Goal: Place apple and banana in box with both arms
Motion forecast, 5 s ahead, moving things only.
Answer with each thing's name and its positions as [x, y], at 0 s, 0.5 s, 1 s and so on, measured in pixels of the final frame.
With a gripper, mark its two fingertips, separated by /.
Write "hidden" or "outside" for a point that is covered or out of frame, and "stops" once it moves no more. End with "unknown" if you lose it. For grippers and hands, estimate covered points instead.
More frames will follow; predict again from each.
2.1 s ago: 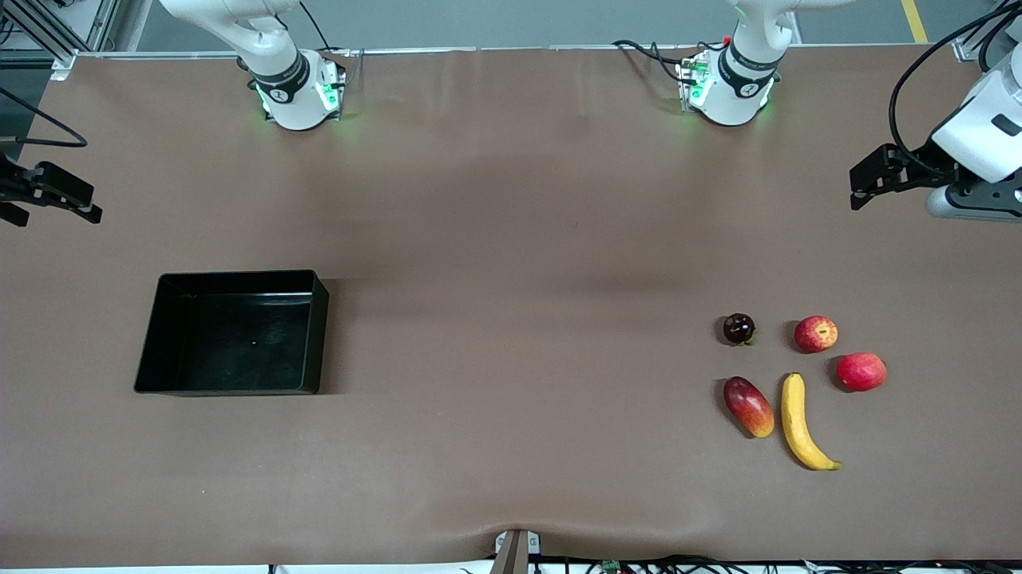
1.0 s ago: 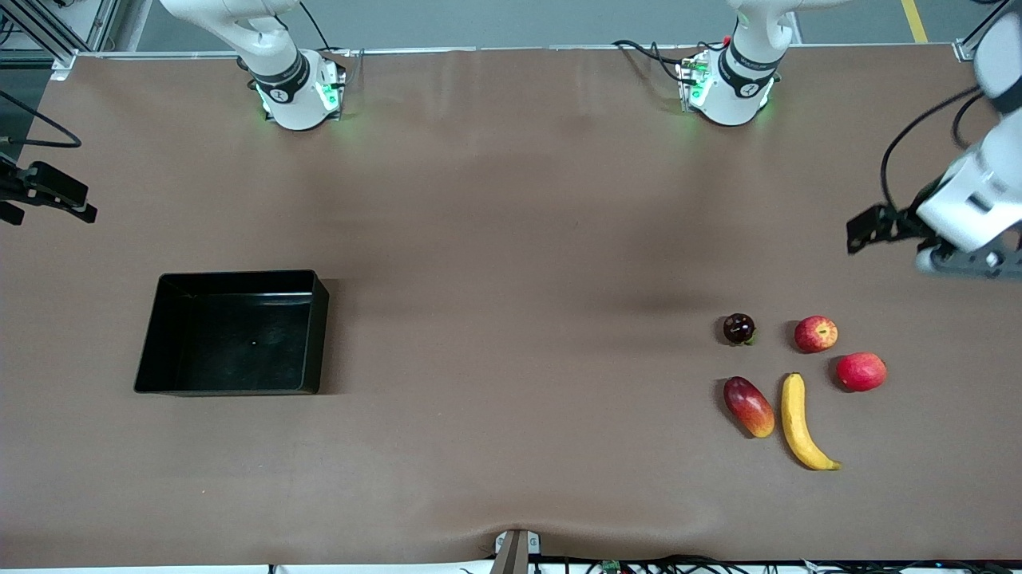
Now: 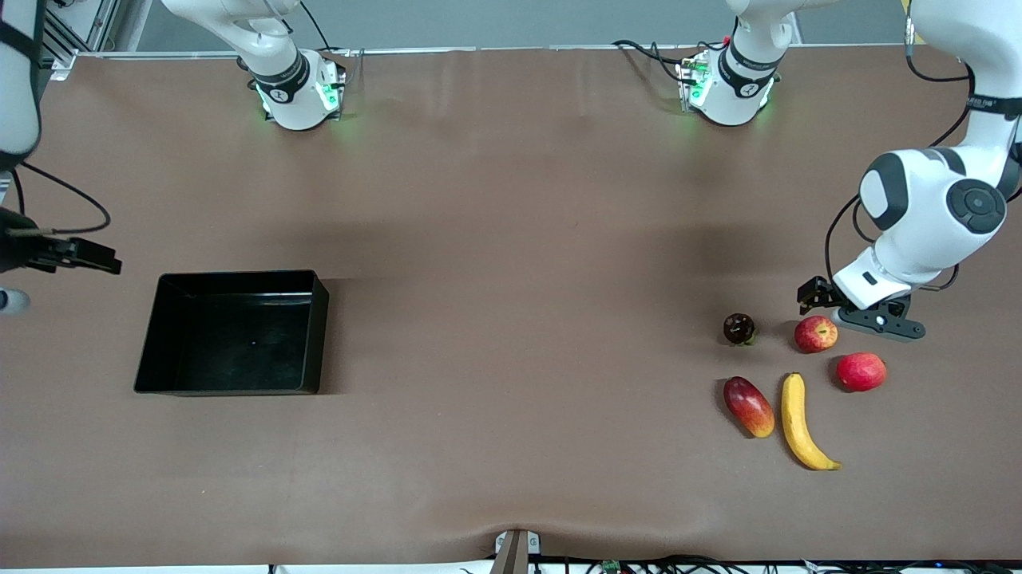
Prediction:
black box: [233, 332] [233, 332] [233, 332] [234, 332] [236, 332] [250, 326] [282, 314] [383, 305] [492, 303] [542, 307] [570, 311]
red-yellow apple: [816, 333] [816, 333] [816, 333] [815, 335] [813, 337] [817, 336] [827, 332] [845, 315] [806, 294] [741, 283] [685, 276]
robot's left gripper: [805, 310]/[854, 322] [800, 318]/[846, 330] [802, 322]/[846, 333] [801, 327]/[843, 336] [802, 332]/[833, 338] [799, 340]/[831, 345] [813, 330]/[847, 335] [829, 311]/[866, 314] [790, 288]/[828, 288] [731, 279]/[768, 277] [655, 271]/[690, 271]
robot's right gripper: [55, 266]/[115, 267] [85, 299]/[138, 302] [94, 320]/[143, 323] [119, 330]/[157, 333] [147, 332]/[153, 332] [158, 326]/[160, 326] [186, 322]/[188, 321] [289, 308]/[292, 308] [402, 297]/[404, 297] [468, 297]/[470, 297] [489, 299]/[494, 300]

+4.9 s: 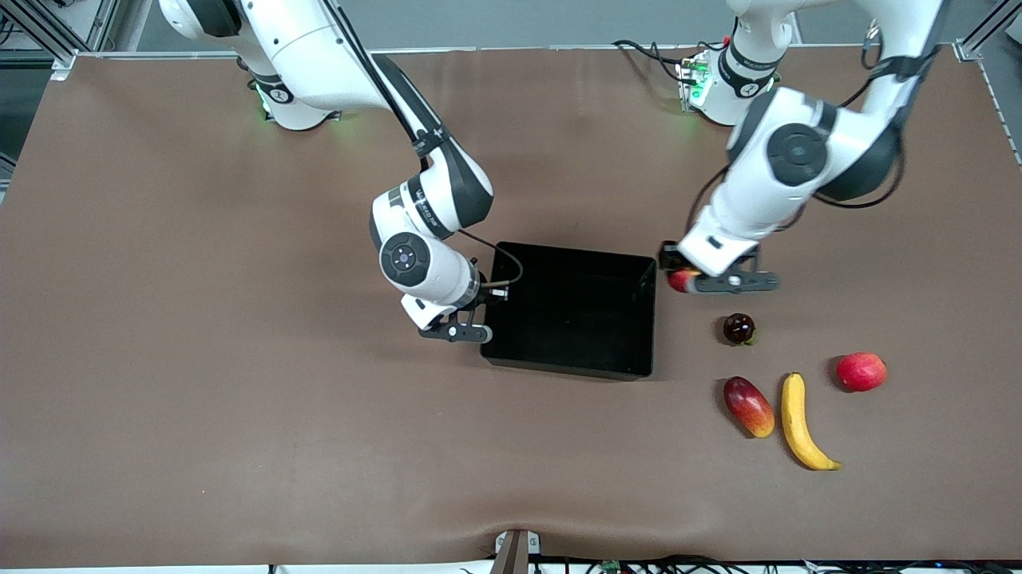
red-yellow apple: [685, 276] hidden hidden hidden hidden hidden [600, 293] stops
robot's left gripper: [672, 272]/[707, 271] [612, 274]/[645, 278] [597, 288]/[627, 294] [588, 291]/[618, 295] [583, 292]/[623, 297] [603, 299]/[651, 300] [688, 322]/[744, 329] [770, 366]/[826, 375] [806, 412]/[855, 422] [788, 420]/[828, 426] [793, 422]/[813, 425]
robot's right gripper: [488, 300]/[490, 300] [465, 299]/[495, 301] [356, 290]/[406, 299] [235, 299]/[290, 309] [131, 296]/[192, 301] [89, 271]/[153, 275] [70, 260]/[136, 265] [61, 260]/[125, 261] [83, 229]/[142, 230] [69, 228]/[131, 228] [57, 230]/[120, 230]

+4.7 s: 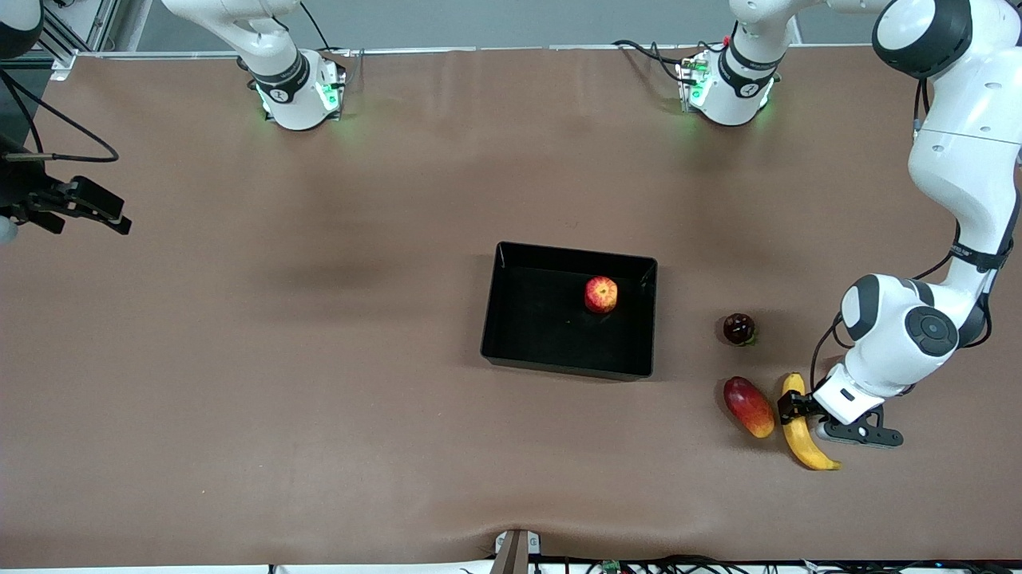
yellow banana: [803, 423] [814, 434] [741, 403] [655, 366] [586, 334] [558, 317] [538, 307] [538, 314] stops
robot's left gripper: [786, 420]/[823, 425] [799, 427]/[816, 429] [773, 409]/[792, 413] [652, 357]/[671, 359] [561, 313]/[579, 318] [532, 296]/[549, 299] [523, 297]/[539, 300] [523, 303]/[538, 307] [527, 307]/[544, 311] [521, 314]/[563, 322] [579, 332]/[629, 339]
robot's right gripper: [64, 228]/[126, 229] [46, 228]/[110, 229] [29, 195]/[95, 197] [17, 192]/[84, 194] [9, 192]/[76, 195] [1, 190]/[68, 195] stops

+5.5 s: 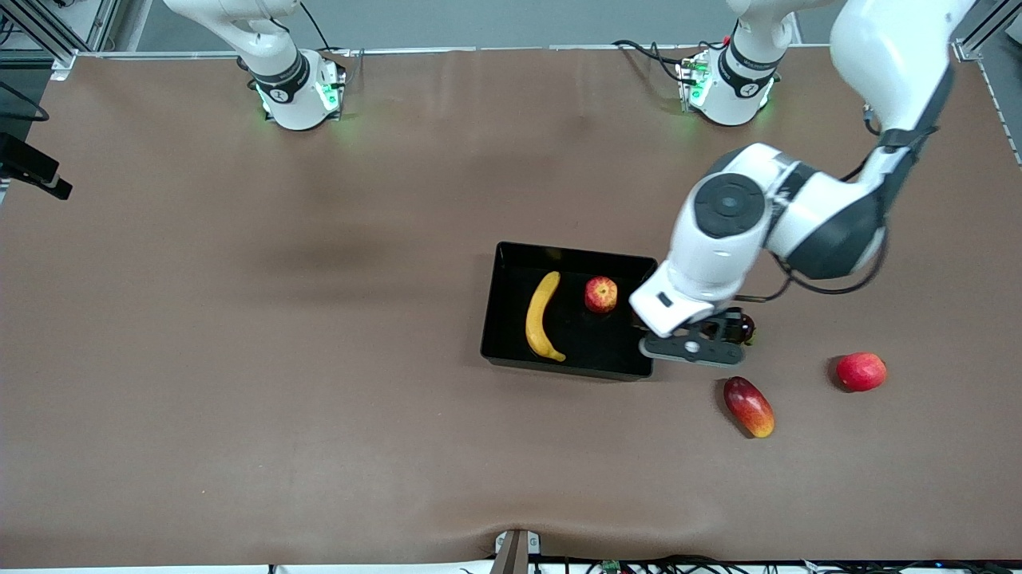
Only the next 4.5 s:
robot's left gripper: [653, 333]/[709, 340] [726, 327]/[789, 332] [767, 316]/[834, 317] [800, 284]/[871, 283] [805, 247]/[874, 243] [823, 198]/[892, 196] [830, 181]/[898, 186] [831, 178]/[901, 183] [831, 176]/[901, 181] [837, 164]/[909, 170]

